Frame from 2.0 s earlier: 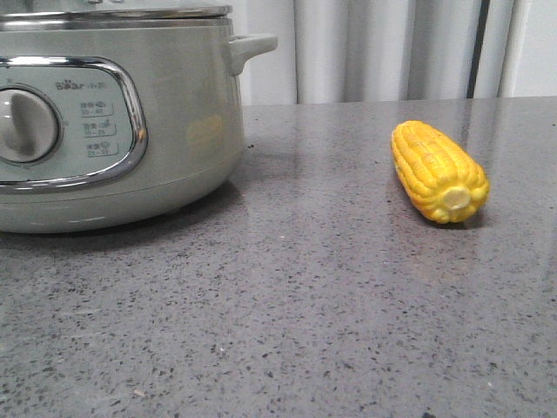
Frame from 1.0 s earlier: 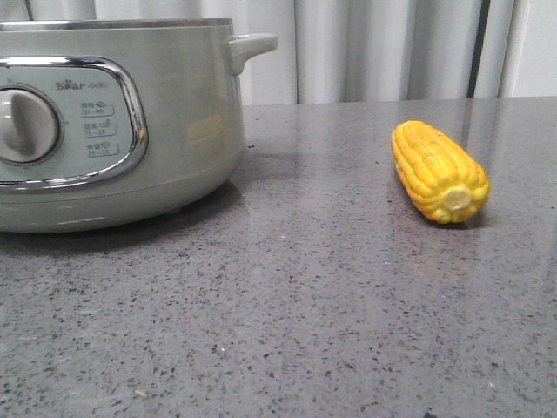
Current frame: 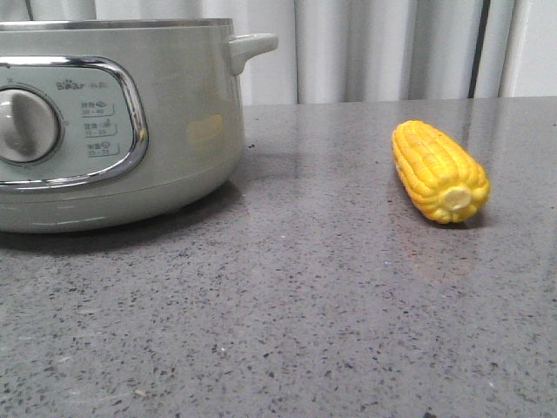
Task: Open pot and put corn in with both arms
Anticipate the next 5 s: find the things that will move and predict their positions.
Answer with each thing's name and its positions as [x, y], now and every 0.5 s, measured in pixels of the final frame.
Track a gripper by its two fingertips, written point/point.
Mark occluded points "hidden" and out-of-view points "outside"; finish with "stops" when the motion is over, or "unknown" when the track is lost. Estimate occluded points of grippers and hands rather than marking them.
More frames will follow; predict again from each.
yellow corn cob: [439, 172] [439, 172] [439, 172] [439, 172] [439, 172] [437, 171] [336, 121] [169, 39] hidden hidden hidden
right gripper: outside outside outside outside [406, 82]/[502, 110] [407, 136]/[483, 143] [311, 120]/[369, 117] [152, 32]/[202, 37] [103, 0]/[158, 17] outside outside

